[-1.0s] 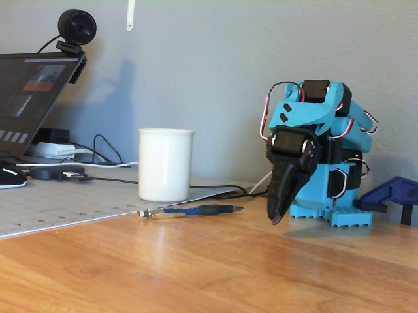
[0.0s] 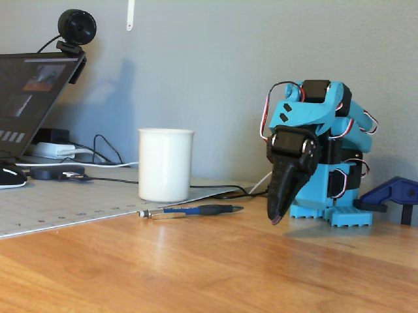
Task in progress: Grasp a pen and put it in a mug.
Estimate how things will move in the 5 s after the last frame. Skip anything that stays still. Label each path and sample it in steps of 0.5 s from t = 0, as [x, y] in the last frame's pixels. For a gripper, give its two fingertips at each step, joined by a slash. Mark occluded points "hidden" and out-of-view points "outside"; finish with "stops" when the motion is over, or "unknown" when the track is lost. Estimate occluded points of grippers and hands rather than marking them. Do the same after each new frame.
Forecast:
blue and black pen: [191, 211] [191, 211] [191, 211] [191, 211] [191, 211] [191, 208] [190, 193] [188, 172] [183, 128] [177, 83] [174, 78]
gripper: [272, 223]/[272, 222] [257, 208]/[256, 207] [212, 174]/[210, 173] [186, 183]/[176, 173] [210, 219]/[194, 209] [209, 220]/[194, 212] [209, 219]/[206, 217] [188, 172]/[185, 169] [164, 118]/[163, 114] [164, 57]/[164, 56] [175, 65]/[174, 65]

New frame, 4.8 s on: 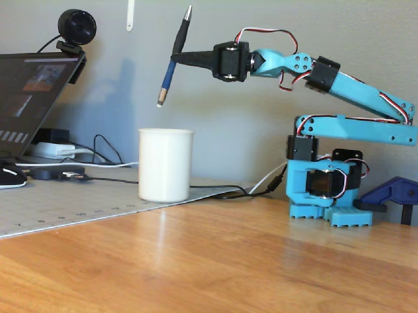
blue and black pen: [174, 57] [172, 110] [167, 142] [157, 147] stops
gripper: [172, 54]/[172, 54] [171, 104]/[170, 104] [170, 108]/[165, 109] [161, 90]/[160, 81] [184, 118]/[182, 109] [259, 178]/[257, 174] [286, 206]/[285, 205] [289, 226]/[288, 225] [285, 224]/[285, 224] [275, 222]/[275, 222] [277, 223]/[276, 222]

